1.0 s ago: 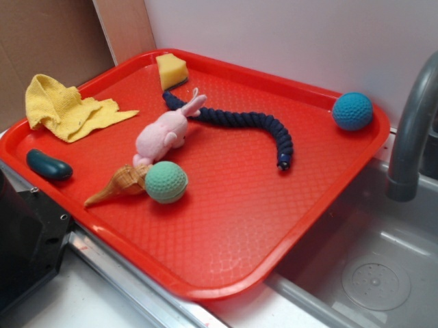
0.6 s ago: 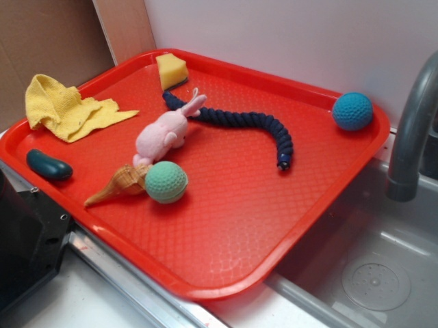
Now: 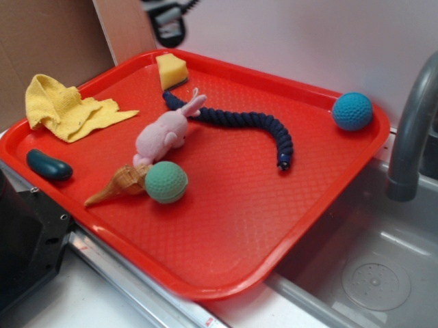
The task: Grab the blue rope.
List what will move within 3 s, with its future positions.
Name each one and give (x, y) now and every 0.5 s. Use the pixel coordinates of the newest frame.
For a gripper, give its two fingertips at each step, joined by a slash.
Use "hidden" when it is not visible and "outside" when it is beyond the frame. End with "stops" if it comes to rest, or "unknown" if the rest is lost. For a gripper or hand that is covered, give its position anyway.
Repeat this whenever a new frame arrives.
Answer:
dark blue rope: (235, 120) (235, 120) (235, 120) (234, 121) (227, 126) (145, 46) (38, 30)
pink plush bunny: (165, 133) (165, 133) (165, 133) (164, 133) (159, 135) (112, 134) (94, 146)
black robot gripper: (172, 45)/(174, 19) (231, 104)/(233, 75) (235, 146)/(240, 115) (229, 150)/(233, 124) (213, 146)/(216, 130) (159, 69)/(162, 55) outside

